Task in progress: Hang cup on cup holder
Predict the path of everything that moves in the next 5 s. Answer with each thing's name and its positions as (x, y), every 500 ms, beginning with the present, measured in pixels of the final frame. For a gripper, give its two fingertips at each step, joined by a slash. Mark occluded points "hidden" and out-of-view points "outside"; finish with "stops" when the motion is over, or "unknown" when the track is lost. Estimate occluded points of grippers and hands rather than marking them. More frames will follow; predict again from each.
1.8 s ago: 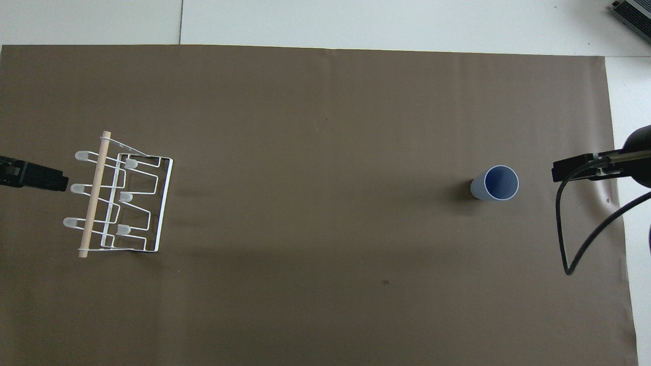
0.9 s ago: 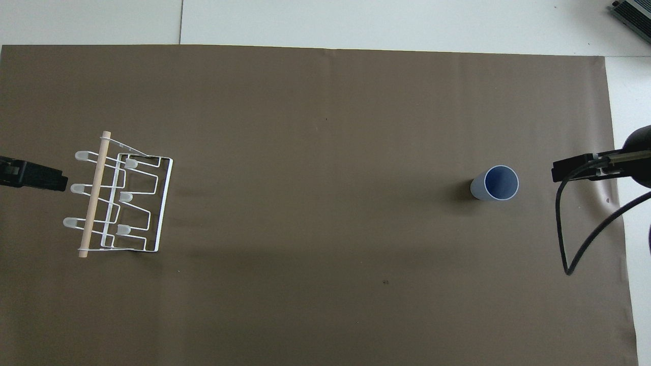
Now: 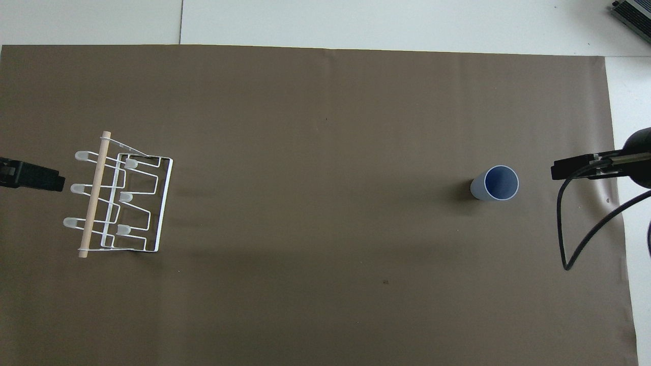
light blue cup: (495, 183) (495, 183) (495, 183) (495, 183) (495, 183) (496, 180) (495, 166) (479, 145) (430, 126) (389, 123) (346, 138)
robot's left gripper: (56, 182)/outside (55, 181)/outside (54, 182)/outside (54, 182)/outside (53, 182)/outside (53, 182)/outside (55, 182)/outside (58, 180)/outside (54, 179)/outside (46, 178)/outside (74, 174)/(20, 160)
robot's right gripper: (610, 167)/(555, 171) (565, 165)/(520, 171) (547, 165)/(507, 172) (539, 164)/(501, 172) (529, 170)/(501, 177) (514, 173)/(510, 174) (518, 158)/(516, 158) (501, 140)/(499, 141) (454, 126)/(453, 125) (417, 126)/(417, 125) (366, 150)/(366, 148)

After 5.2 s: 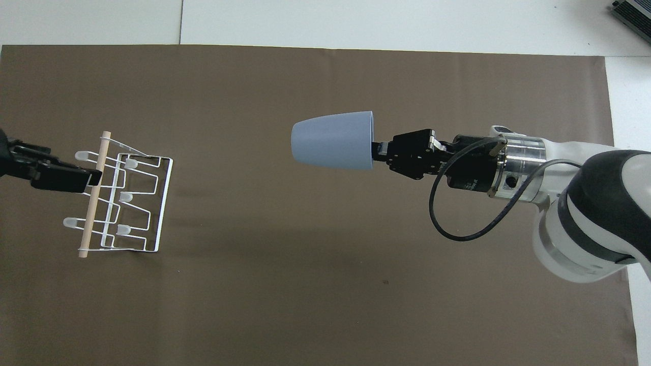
light blue cup: (334, 141) (323, 155) (323, 157) (323, 158) (323, 158) (324, 158) (325, 160) (328, 161) (315, 163) (269, 168) hidden
robot's left gripper: (96, 175)/(47, 153) (203, 192)/(167, 153) (249, 196)/(222, 142) (275, 194)/(254, 136) (303, 191)/(285, 133) (323, 191)/(308, 134) (337, 184)/(320, 135) (339, 184)/(319, 137) (335, 182)/(316, 140) (281, 183)/(264, 144) (213, 185)/(199, 146)
robot's right gripper: (360, 150)/(360, 149) (350, 164)/(350, 162) (349, 165)/(349, 164) (350, 167)/(350, 166) (350, 167)/(350, 166) (350, 167)/(350, 166) (352, 167)/(352, 166) (355, 167)/(355, 164) (371, 168)/(371, 149) (424, 169)/(411, 152) (478, 168)/(448, 164)

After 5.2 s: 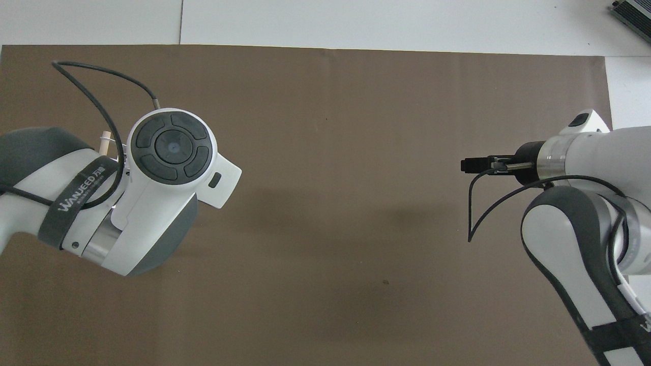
robot's left gripper: (177, 182)/(166, 145) (132, 182)/(124, 144) (114, 177)/(112, 139) (108, 170)/(110, 132) (109, 171)/(113, 134) (108, 170)/(113, 133) (104, 171)/(109, 134) (101, 171)/(107, 134) (105, 172)/(110, 137) (114, 175)/(119, 139) (119, 181)/(122, 139)
robot's right gripper: (501, 164)/(463, 164) (526, 157)/(478, 159) (596, 159)/(537, 161) (597, 165)/(539, 165) (597, 166)/(540, 165) (596, 167)/(539, 166) (606, 167)/(548, 165) (603, 167)/(546, 166) (601, 171)/(544, 169) (599, 174)/(543, 173) (599, 176)/(543, 174)

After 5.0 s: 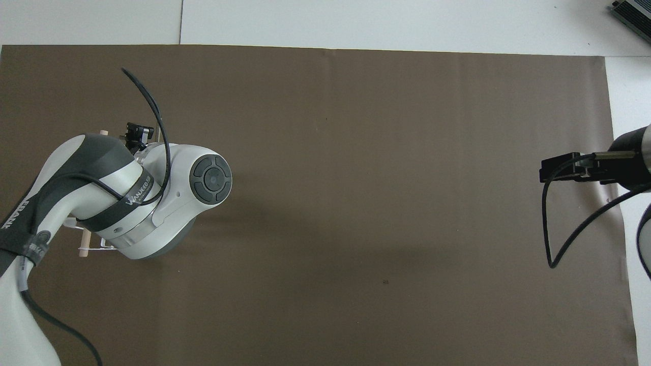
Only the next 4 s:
robot's left gripper: (119, 181)/(122, 139) (130, 178)/(116, 133) (156, 184)/(116, 151) (115, 180)/(65, 161) (88, 181)/(30, 174) (77, 175)/(19, 170) (55, 169)/outside (56, 174)/outside (59, 180)/(2, 173)
robot's right gripper: (599, 176)/(543, 174) (603, 174)/(546, 173) (607, 173)/(550, 171) (604, 177)/(547, 175) (604, 177)/(547, 175) (604, 177)/(547, 175) (605, 177)/(548, 175) (607, 177)/(551, 179) (615, 181)/(559, 182)

